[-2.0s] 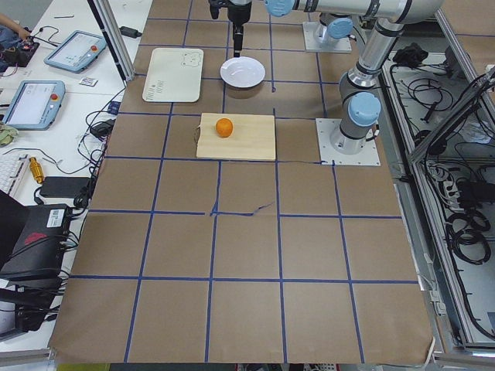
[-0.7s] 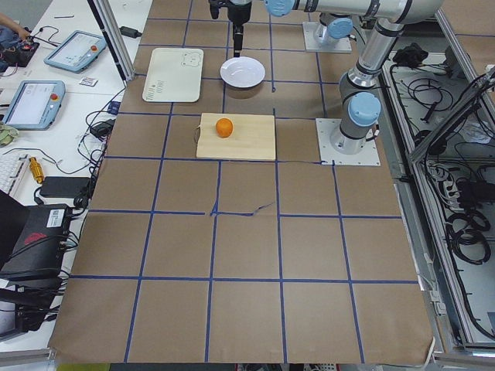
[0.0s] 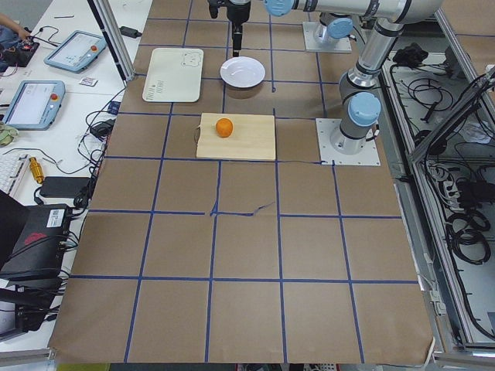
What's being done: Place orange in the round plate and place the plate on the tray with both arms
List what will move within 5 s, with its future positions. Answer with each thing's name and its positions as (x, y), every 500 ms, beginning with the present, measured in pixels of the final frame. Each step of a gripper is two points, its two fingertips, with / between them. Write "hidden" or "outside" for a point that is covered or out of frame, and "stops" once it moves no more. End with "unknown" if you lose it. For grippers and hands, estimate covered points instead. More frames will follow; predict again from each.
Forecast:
orange: (224, 128) (224, 128) (224, 128) (224, 128) (224, 128) (223, 125) (227, 114) (235, 95) (242, 76) stops
right gripper: (236, 56)/(236, 53) (231, 60)/(231, 57) (228, 81)/(228, 76) (224, 104)/(225, 97) (221, 128)/(222, 119) (222, 128)/(223, 119) (227, 117)/(228, 108) (236, 98)/(236, 89) (246, 79)/(244, 70) (237, 70)/(236, 63) (221, 66)/(221, 60)

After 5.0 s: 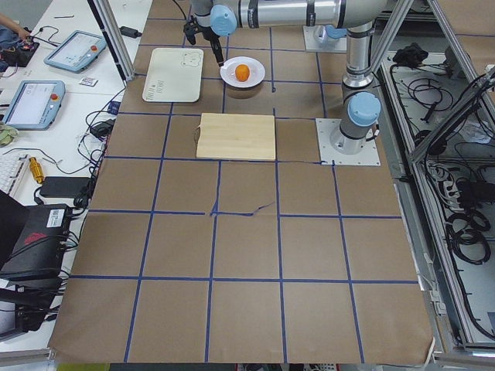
orange: (242, 73) (242, 73) (242, 73) (242, 73) (241, 74) (240, 76) (235, 75) (218, 66) (201, 56) (184, 61) (167, 65)
white round plate: (242, 72) (242, 72) (242, 72) (242, 72) (242, 73) (242, 75) (236, 73) (220, 64) (203, 54) (186, 58) (169, 63)
left gripper: outside outside outside (236, 53)/(236, 50) (239, 59)/(239, 56) (243, 65)/(243, 62) (241, 66)/(241, 64) (225, 57)/(226, 55) (209, 49)/(210, 46) (194, 53)/(195, 51) (179, 58)/(179, 55)
right gripper: (221, 66)/(221, 60) (225, 63)/(226, 57) (229, 60)/(230, 55) (233, 58)/(234, 54) (237, 60)/(238, 55) (241, 61)/(241, 56) (243, 61)/(243, 57) (241, 58)/(241, 54) stops

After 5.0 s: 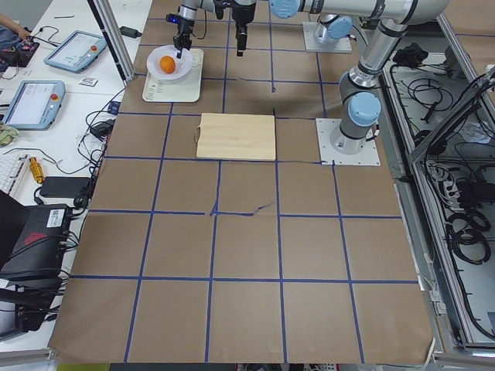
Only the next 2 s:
left gripper: (179, 58)/(179, 55) (183, 48)/(184, 45) (190, 34)/(190, 30) (196, 22)/(196, 18) outside

